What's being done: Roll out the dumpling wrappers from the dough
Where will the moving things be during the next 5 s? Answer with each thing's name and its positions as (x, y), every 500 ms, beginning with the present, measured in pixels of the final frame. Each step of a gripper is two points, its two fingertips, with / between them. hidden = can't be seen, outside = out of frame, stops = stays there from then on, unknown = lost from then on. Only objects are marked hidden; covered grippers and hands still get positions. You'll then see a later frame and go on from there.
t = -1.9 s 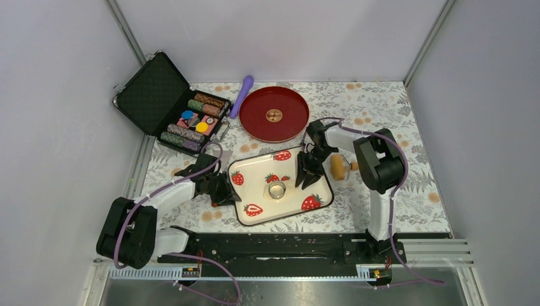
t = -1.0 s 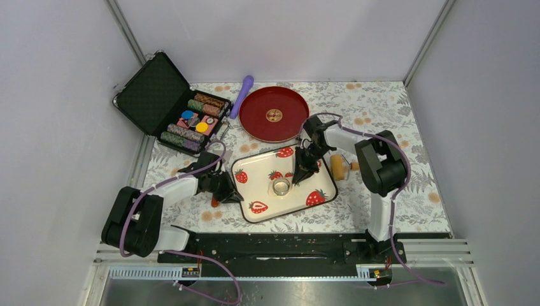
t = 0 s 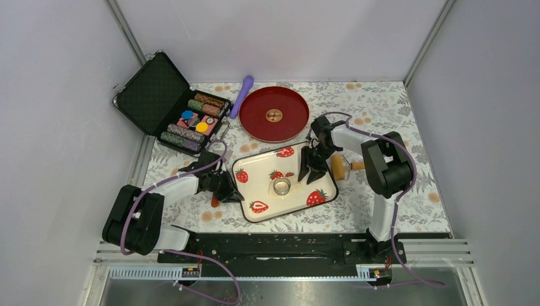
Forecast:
robot's right gripper: (299, 180)/(307, 182) (293, 182)/(300, 185) (295, 183)/(297, 184) (297, 183)/(298, 183) (300, 181)/(301, 182) (300, 174)/(306, 176) (299, 181)/(306, 185) (291, 183)/(297, 187) (296, 185)/(296, 185) (299, 179)/(299, 180) (298, 168)/(298, 168)

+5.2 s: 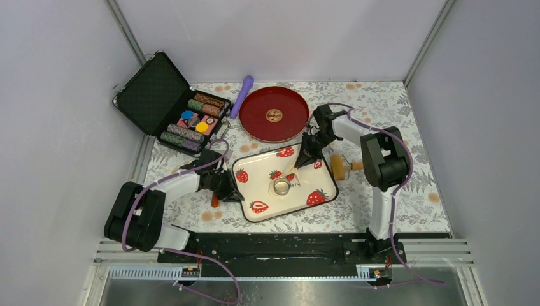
dough scrap: (284, 182) (279, 183) (278, 186) (277, 187) (281, 186) (286, 184) (294, 180) (301, 176) (303, 175) (301, 174) (302, 161)
robot's right gripper: (295, 167)/(296, 167) (281, 168)/(282, 168) (272, 175)/(273, 175) (266, 177)/(268, 177) (274, 181)/(276, 181) (294, 160)/(296, 160) (295, 142)/(297, 143) (304, 164)/(321, 167) (301, 174)/(316, 177) (302, 171)/(307, 173) (302, 159)/(302, 159)

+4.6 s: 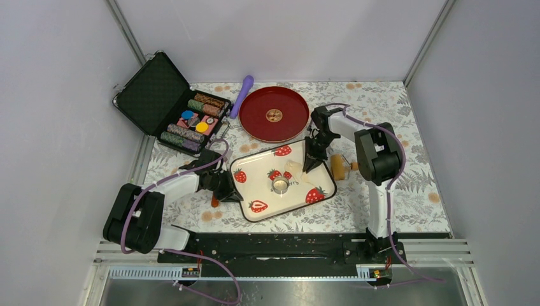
strawberry-print tray: (283, 181) (283, 181) (283, 181) (287, 183) (298, 187) stops
metal ring cutter: (280, 185) (280, 185) (280, 185) (284, 187) (292, 192) (294, 193) (294, 193) (292, 185) (291, 177) (296, 159) (311, 145)
dough scrap: (300, 173) (303, 159) (306, 156) (322, 163) (334, 170) stops
round dough wrapper: (280, 186) (280, 186) (280, 186) (284, 188) (292, 194) stops
wooden dough roller: (348, 167) (348, 167) (348, 167) (353, 166) (364, 164) stops
robot's left gripper: (240, 200)/(242, 199) (240, 200)/(242, 199) (240, 200)/(242, 199) (241, 199)/(242, 199) (252, 197)/(253, 197) stops
robot's right gripper: (304, 171)/(306, 172) (301, 154)/(301, 154) (303, 148)/(306, 149) (306, 162)/(319, 164) (311, 161)/(326, 164) (302, 186)/(314, 186) (300, 190)/(309, 190) (302, 191)/(303, 191) (299, 176)/(299, 176) (308, 146)/(308, 146) (329, 132)/(329, 132)

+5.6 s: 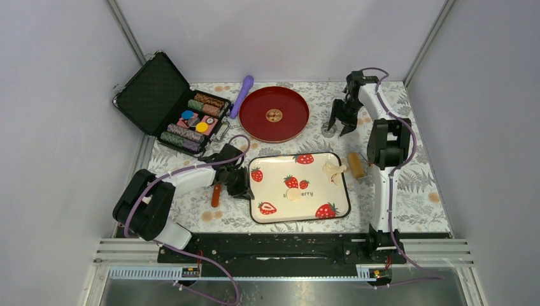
orange-handled metal scraper: (220, 178) (220, 178) (220, 178) (220, 178) (220, 176) (225, 172) (241, 171) (258, 171) (261, 179) (258, 188) (252, 194)
robot's left gripper: (251, 198)/(253, 197) (240, 176)/(252, 172) (211, 189)/(226, 184) (209, 192)/(223, 191) (217, 191)/(221, 190) (221, 183)/(226, 182) (234, 184)/(239, 185) (244, 179)/(247, 183) (244, 186)/(246, 190) (239, 189)/(240, 195) (234, 193)/(234, 198)
robot's right gripper: (328, 130)/(340, 135) (328, 140)/(342, 147) (326, 167)/(340, 175) (326, 169)/(340, 176) (326, 168)/(340, 176) (330, 170)/(345, 177) (331, 170)/(347, 177) (330, 170)/(348, 177) (335, 172)/(355, 180) (334, 183)/(354, 192) (337, 184)/(356, 191)

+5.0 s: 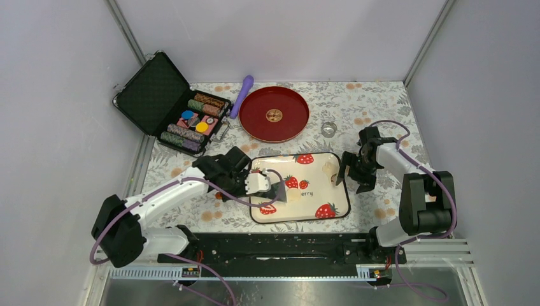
robot's right gripper: (337, 184)/(356, 191) (336, 186)/(353, 191) (335, 187)/(352, 192) (337, 188)/(351, 192) (336, 189)/(348, 193) (335, 189)/(348, 193) (335, 189)/(347, 193) (336, 189)/(347, 193) (335, 189)/(346, 193) stops

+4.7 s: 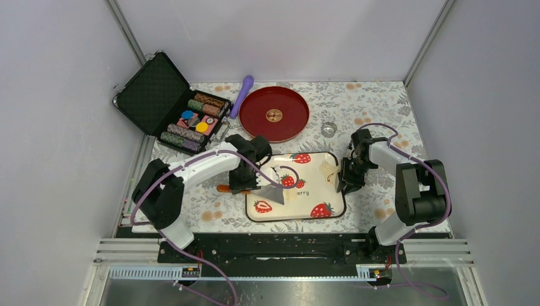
round dough wrapper: (289, 194) (289, 193) (289, 193) (289, 193) (289, 193) (289, 193) (289, 194) (289, 193) (296, 188) (303, 182) (301, 169)
orange-handled metal scraper: (252, 191) (250, 189) (250, 189) (251, 188) (251, 188) (253, 189) (257, 190) (259, 191) (267, 189) (274, 186) (275, 179)
robot's left gripper: (235, 188)/(235, 192) (232, 185)/(232, 190) (231, 184)/(231, 189) (233, 184)/(233, 189) (234, 182)/(234, 187) (236, 184)/(236, 189) (240, 185)/(240, 190) (242, 186)/(242, 190) (251, 187)/(251, 191) (259, 188)/(260, 192) (260, 183)/(262, 187)
robot's right gripper: (337, 191)/(343, 193) (339, 192)/(342, 192) (339, 192)/(342, 192) (339, 192)/(342, 192) (339, 192)/(341, 192) (340, 192)/(342, 192) (340, 192)/(342, 192) (340, 192)/(342, 192) (339, 192)/(341, 192) (334, 187)/(343, 190) (334, 177)/(345, 181)

